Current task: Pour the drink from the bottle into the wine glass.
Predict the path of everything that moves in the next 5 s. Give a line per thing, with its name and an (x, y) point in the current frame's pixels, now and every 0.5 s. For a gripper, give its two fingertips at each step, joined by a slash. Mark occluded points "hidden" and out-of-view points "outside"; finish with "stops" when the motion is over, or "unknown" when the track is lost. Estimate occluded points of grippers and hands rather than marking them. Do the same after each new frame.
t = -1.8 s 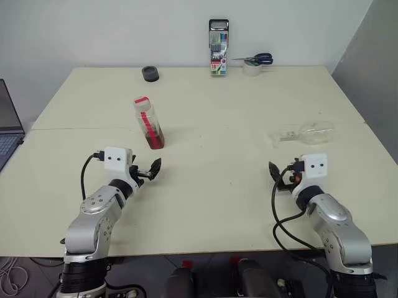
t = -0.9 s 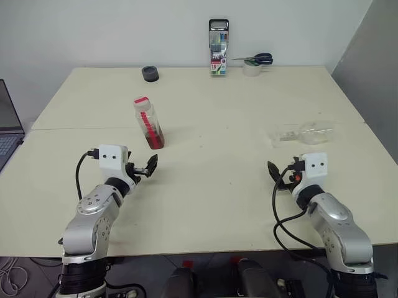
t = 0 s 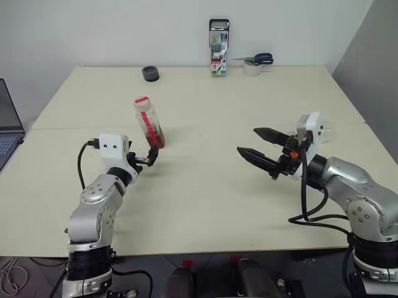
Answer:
clear drink bottle with red stripe: (150, 125) (150, 125) (150, 125) (149, 125) (148, 125) (163, 130) (197, 140) (225, 150) (224, 151) (224, 152) (230, 151)
bottle cap with red stripe: (142, 102) (142, 102) (142, 102) (140, 102) (139, 102) (156, 107) (195, 118) (226, 128) (226, 128) (226, 127) (232, 125)
left gripper: (131, 141)/(157, 145) (134, 124)/(160, 127) (135, 112)/(162, 115) (135, 112)/(158, 114) (136, 112)/(154, 113) (153, 116)/(168, 120) (193, 125)/(204, 136) (225, 132)/(232, 148) (227, 133)/(233, 150) (229, 134)/(234, 152) (234, 133)/(240, 151)
right gripper: (237, 148)/(253, 130) (238, 143)/(256, 125) (238, 141)/(256, 125) (238, 142)/(258, 127) (239, 144)/(259, 129) (235, 142)/(256, 126) (223, 139)/(243, 121) (211, 135)/(231, 115) (216, 133)/(228, 115) (221, 132)/(224, 115) (226, 133)/(236, 110)

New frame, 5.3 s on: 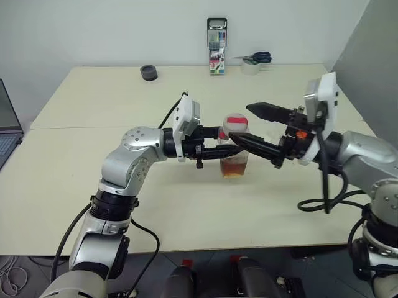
clear drink bottle with red stripe: (234, 149) (233, 148) (234, 150) (234, 153) (236, 152) (235, 151) (234, 152) (234, 158) (236, 155) (238, 151) (237, 151)
bottle cap with red stripe: (236, 123) (235, 122) (236, 125) (237, 128) (238, 126) (237, 125) (237, 127) (238, 133) (239, 129) (240, 125) (239, 125)
left gripper: (238, 132)/(244, 148) (237, 131)/(243, 147) (238, 133)/(244, 151) (238, 136)/(245, 155) (240, 135)/(247, 153) (239, 135)/(246, 152) (239, 136)/(245, 153) (239, 143)/(244, 162) (241, 139)/(247, 158) (243, 135)/(249, 153) (242, 135)/(248, 153)
right gripper: (228, 134)/(246, 107) (223, 129)/(239, 110) (236, 134)/(246, 114) (251, 141)/(257, 115) (242, 145)/(254, 115) (226, 131)/(244, 108) (228, 135)/(238, 117) (237, 146)/(234, 120) (232, 139)/(239, 113) (227, 132)/(244, 106) (233, 134)/(248, 106)

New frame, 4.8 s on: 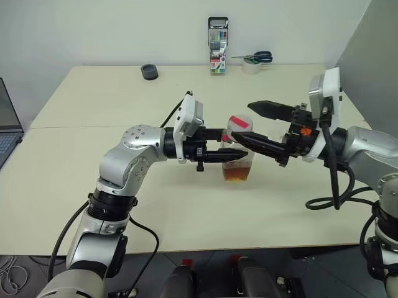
clear drink bottle with red stripe: (238, 151) (237, 151) (238, 150) (238, 149) (237, 147) (237, 145) (236, 145) (234, 146) (234, 146) (215, 124) (164, 99)
bottle cap with red stripe: (239, 125) (239, 125) (240, 123) (240, 122) (240, 119) (239, 116) (260, 100) (284, 150) (287, 172) (286, 175) (292, 176)
left gripper: (242, 135)/(248, 153) (241, 135)/(248, 153) (243, 133)/(249, 151) (242, 132)/(249, 150) (242, 131)/(248, 149) (241, 129)/(248, 147) (239, 130)/(246, 148) (238, 130)/(244, 148) (238, 130)/(244, 148) (215, 109)/(225, 122) (158, 86)/(173, 92)
right gripper: (231, 133)/(248, 106) (234, 135)/(249, 106) (227, 138)/(241, 108) (232, 131)/(247, 104) (230, 126)/(243, 104) (229, 121)/(238, 104) (249, 102)/(258, 90) (275, 149)/(287, 142) (275, 170)/(297, 165) (258, 157)/(279, 141) (226, 154)/(237, 124)

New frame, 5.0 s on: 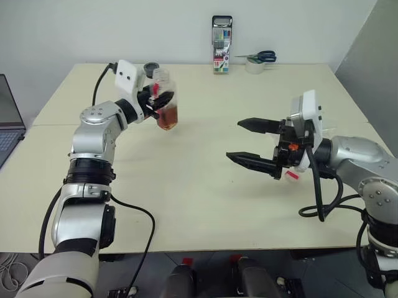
clear drink bottle with red stripe: (164, 99) (138, 102) (127, 115) (133, 125) (135, 125) (136, 125) (141, 124) (137, 126) (130, 128) stops
bottle cap with red stripe: (292, 176) (289, 175) (289, 175) (289, 175) (289, 175) (289, 175) hidden hidden (282, 173) stops
clear wine glass: (305, 133) (302, 131) (302, 131) (302, 131) (302, 131) (302, 131) (307, 134) (302, 133) (295, 130) (292, 129) (293, 128)
left gripper: (158, 86)/(173, 92) (127, 91)/(144, 93) (116, 104)/(133, 106) (122, 114)/(139, 115) (120, 114)/(146, 115) (118, 134)/(147, 136) (146, 142)/(172, 151) (183, 141)/(201, 159) (201, 143)/(213, 164) stops
right gripper: (226, 154)/(237, 124) (219, 151)/(227, 119) (214, 147)/(224, 115) (214, 147)/(225, 116) (213, 147)/(225, 116) (214, 148)/(226, 118) (242, 150)/(260, 136) (272, 141)/(288, 140) (285, 125)/(296, 128) (279, 116)/(292, 125) (279, 121)/(290, 120)

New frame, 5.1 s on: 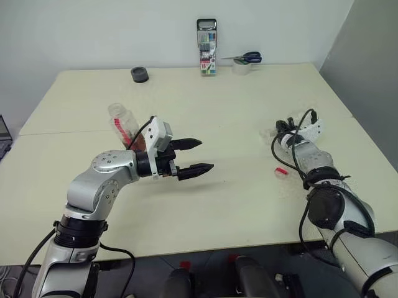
clear drink bottle with red stripe: (128, 129) (131, 129) (122, 132) (129, 130) (131, 129) (131, 129) (136, 128) (136, 127) (136, 127) (141, 117) (149, 99)
clear wine glass: (293, 127) (273, 123) (253, 121) (206, 125) (195, 127) (195, 127) (198, 126) stops
left gripper: (202, 143)/(214, 165) (193, 150)/(206, 171) (174, 150)/(192, 167) (145, 160)/(169, 172) (137, 158)/(163, 169) (131, 155)/(157, 164) (108, 154)/(137, 157) (112, 138)/(138, 143) (120, 129)/(146, 136) (131, 116)/(153, 123) (143, 98)/(161, 105)
right gripper: (279, 122)/(290, 119) (262, 131)/(269, 129) (244, 132)/(251, 130) (200, 136)/(207, 133) (189, 137)/(198, 134) (194, 153)/(214, 139) (218, 165)/(234, 141) (220, 170)/(234, 139) (221, 166)/(237, 138) (222, 157)/(240, 131) (222, 144)/(244, 120)

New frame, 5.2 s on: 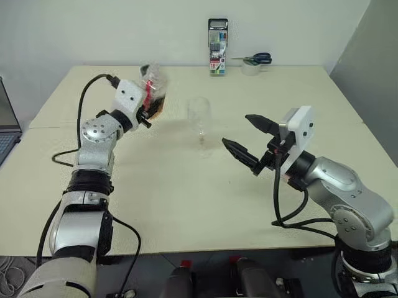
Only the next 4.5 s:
clear drink bottle with red stripe: (152, 92) (164, 86) (163, 89) (165, 84) (165, 81) (165, 79) (165, 76) (165, 73) stops
left gripper: (148, 91)/(164, 97) (161, 82)/(175, 92) (160, 79)/(169, 93) (165, 72)/(167, 91) (167, 68)/(166, 88) (167, 66)/(164, 86) (167, 64)/(163, 83) (166, 61)/(161, 80) (167, 59)/(163, 79) (167, 58)/(168, 78)
right gripper: (222, 138)/(245, 116) (216, 132)/(239, 110) (214, 131)/(238, 110) (214, 129)/(238, 109) (213, 130)/(237, 110) (213, 132)/(237, 111) (212, 134)/(236, 112) stops

